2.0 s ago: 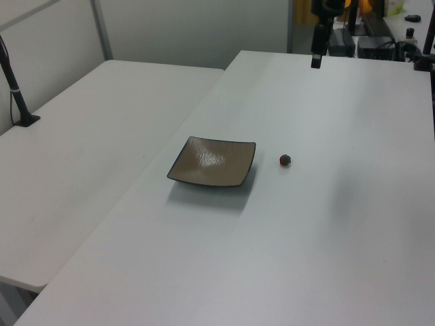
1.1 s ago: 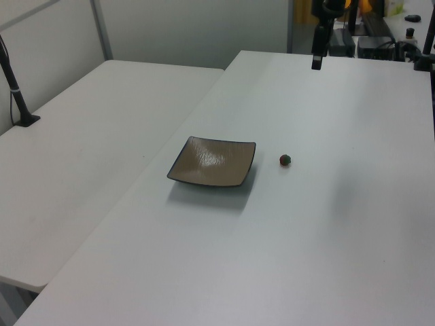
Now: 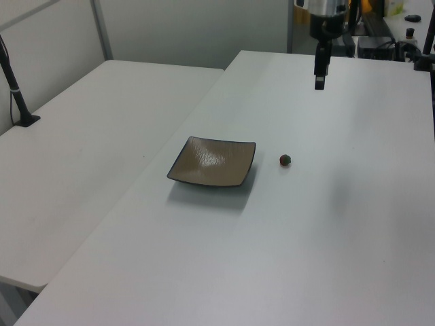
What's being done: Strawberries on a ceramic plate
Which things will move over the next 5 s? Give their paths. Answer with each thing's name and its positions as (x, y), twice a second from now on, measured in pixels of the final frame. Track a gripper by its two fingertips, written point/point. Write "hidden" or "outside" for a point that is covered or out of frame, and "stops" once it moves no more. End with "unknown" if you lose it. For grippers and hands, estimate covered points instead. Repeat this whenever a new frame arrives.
red strawberry: (285, 160) (285, 160) (285, 160) (285, 160) (285, 160) (285, 160) (285, 160) (285, 159) (287, 147) (294, 114) (296, 87)
gripper: (324, 76)/(320, 89) (316, 88)/(314, 102) (307, 104)/(303, 119) (296, 122)/(293, 138) (292, 135)/(289, 151) (288, 144)/(285, 160) (288, 151)/(287, 169) (287, 159)/(287, 167) (287, 152)/(286, 159) (299, 114)/(298, 120) (300, 87)/(299, 91)

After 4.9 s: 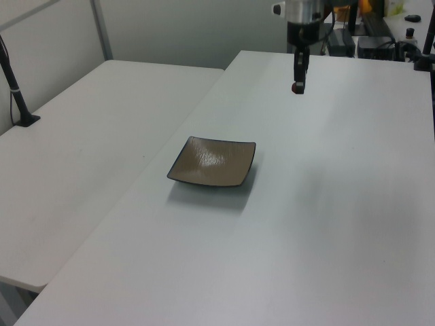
red strawberry: (297, 88) (292, 85) (259, 94) (229, 123) (213, 151) (208, 169) stops
gripper: (301, 90)/(300, 95) (296, 87)/(295, 91) (261, 96)/(259, 100) (231, 125)/(229, 129) (216, 152)/(213, 157) (214, 157)/(210, 165) (218, 133)/(211, 146) (264, 86)/(259, 96) (315, 46)/(310, 56) (341, 43)/(335, 54) (330, 46)/(324, 58)

